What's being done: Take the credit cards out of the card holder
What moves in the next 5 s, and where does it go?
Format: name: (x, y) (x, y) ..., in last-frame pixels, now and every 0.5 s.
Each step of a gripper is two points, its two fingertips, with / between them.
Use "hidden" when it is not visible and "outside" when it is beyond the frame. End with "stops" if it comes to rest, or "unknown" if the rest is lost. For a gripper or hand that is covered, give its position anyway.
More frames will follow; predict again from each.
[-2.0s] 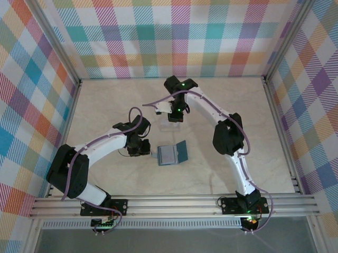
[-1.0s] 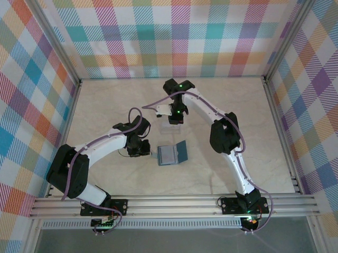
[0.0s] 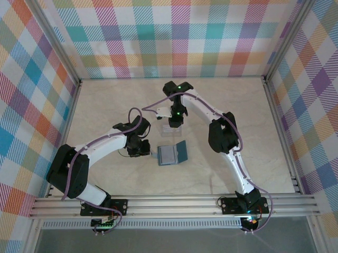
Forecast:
robot's left gripper: (145, 153)/(148, 153) (145, 153)/(148, 153) (145, 153)/(147, 153) (146, 152)/(148, 152) (153, 149)/(155, 149) (159, 152)/(161, 152) (157, 155)/(158, 155) stops
robot's right gripper: (176, 124)/(176, 121) (174, 118)/(174, 114) (173, 120)/(173, 114) (172, 117)/(174, 109) (175, 125)/(181, 123) (174, 142)/(179, 143) (167, 146)/(170, 147) (162, 151)/(165, 151) (164, 151)/(170, 151) (168, 149)/(178, 148) (173, 151)/(185, 149)

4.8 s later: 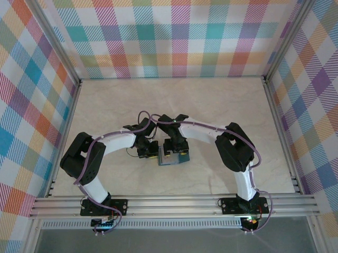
robot's left gripper: (157, 155)/(158, 155) (157, 155)/(158, 155) (156, 156)/(157, 156) (157, 154)/(158, 154) (161, 153)/(161, 153) (165, 155)/(166, 155) (165, 156)/(165, 156) (161, 156)/(161, 156) (163, 153)/(163, 153) (166, 154)/(166, 154) (166, 154)/(166, 154)
robot's right gripper: (171, 151)/(182, 149) (177, 151)/(189, 148) (182, 153)/(193, 150) (181, 150)/(192, 148) (176, 148)/(180, 147) (171, 146)/(174, 147) (170, 149)/(175, 150) (170, 148)/(177, 149) (174, 150)/(179, 151) stops

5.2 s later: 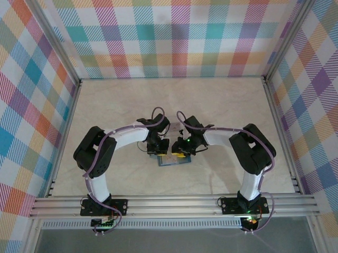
pale pink credit card: (168, 155) (170, 155) (172, 155) (178, 154) (179, 154) (178, 154) (180, 150) (180, 139) (176, 127) (174, 127) (172, 127)
robot's left gripper: (166, 154)/(166, 154) (166, 154)/(166, 154) (167, 154)/(167, 154) (167, 154)/(167, 154) (167, 154)/(167, 154) (166, 154)/(167, 154) (164, 150)/(165, 150) (156, 153)/(157, 153) (150, 154)/(151, 154) (146, 155)/(147, 155) (144, 157)/(145, 156)
robot's right gripper: (174, 151)/(178, 152) (173, 149)/(175, 150) (178, 148)/(178, 148) (184, 147)/(184, 147) (183, 147)/(185, 147) (182, 147)/(183, 147) (183, 143)/(183, 143) (180, 130)/(181, 130) (179, 119)/(179, 119) (177, 118)/(177, 118) (175, 120)/(175, 119)

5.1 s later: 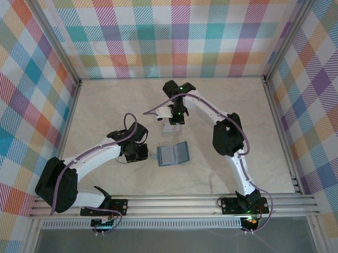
robot's left gripper: (144, 157)/(145, 156) (144, 157)/(145, 157) (144, 157)/(145, 156) (147, 154)/(148, 154) (154, 151)/(155, 151) (158, 150)/(159, 150) (159, 153)/(160, 153) (158, 156)/(158, 156) stops
robot's right gripper: (175, 120)/(175, 120) (175, 125)/(175, 121) (174, 122)/(174, 118) (174, 118)/(175, 112) (174, 123)/(177, 121) (175, 135)/(177, 135) (170, 141)/(173, 142) (166, 149)/(168, 149) (162, 153)/(164, 154) (164, 153)/(168, 153) (169, 153)/(174, 152)

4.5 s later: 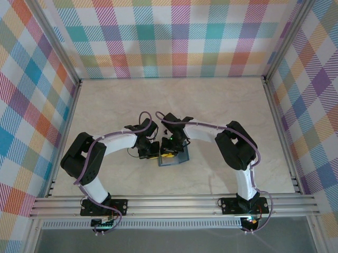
robot's left gripper: (158, 156)/(158, 156) (158, 156)/(158, 156) (158, 156)/(158, 156) (158, 156)/(158, 156) (158, 156)/(158, 156) (158, 156)/(158, 156) (158, 156)/(158, 156) (158, 156)/(158, 156) (157, 155)/(158, 155) (162, 155)/(162, 155) (166, 155)/(166, 155)
robot's right gripper: (165, 153)/(168, 153) (169, 153)/(175, 152) (166, 153)/(167, 153) (163, 152)/(166, 152) (166, 152)/(172, 152) (170, 151)/(180, 149) (177, 150)/(188, 148) (182, 153)/(193, 150) (180, 149)/(191, 148) (176, 150)/(178, 150) (169, 149)/(172, 150)

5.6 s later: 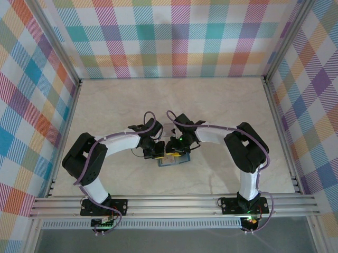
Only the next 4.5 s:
robot's right gripper: (169, 150)/(174, 151) (169, 150)/(175, 151) (171, 150)/(177, 151) (171, 150)/(176, 151) (172, 149)/(177, 150) (174, 148)/(179, 149) (174, 150)/(179, 151) (173, 151)/(176, 151) (175, 151)/(175, 151) (181, 149)/(181, 150)

